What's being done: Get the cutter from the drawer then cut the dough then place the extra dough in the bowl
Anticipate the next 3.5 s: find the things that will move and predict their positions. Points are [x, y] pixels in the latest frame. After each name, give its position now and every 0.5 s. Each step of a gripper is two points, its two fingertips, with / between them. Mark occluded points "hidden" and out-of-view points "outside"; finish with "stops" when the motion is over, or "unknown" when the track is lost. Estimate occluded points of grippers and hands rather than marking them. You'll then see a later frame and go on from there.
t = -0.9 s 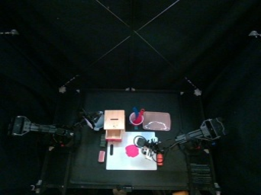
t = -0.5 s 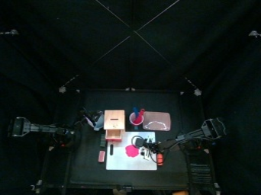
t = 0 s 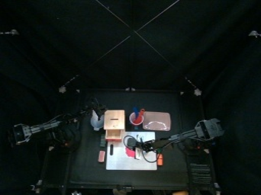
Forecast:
wooden drawer with red front: [114, 134] [114, 134] [114, 134] [114, 134] [114, 133] [114, 130] [114, 126] [114, 125]
robot's left gripper: [105, 106]/[108, 111] [105, 102]/[107, 106] [111, 103]/[112, 107] [116, 103]/[117, 107] stops
robot's right gripper: [129, 149]/[129, 147] [119, 152]/[119, 151] [113, 151]/[113, 151] [111, 148]/[111, 147] [109, 146]/[109, 145] [110, 141]/[110, 141] [110, 136]/[110, 136] [110, 134]/[110, 133]

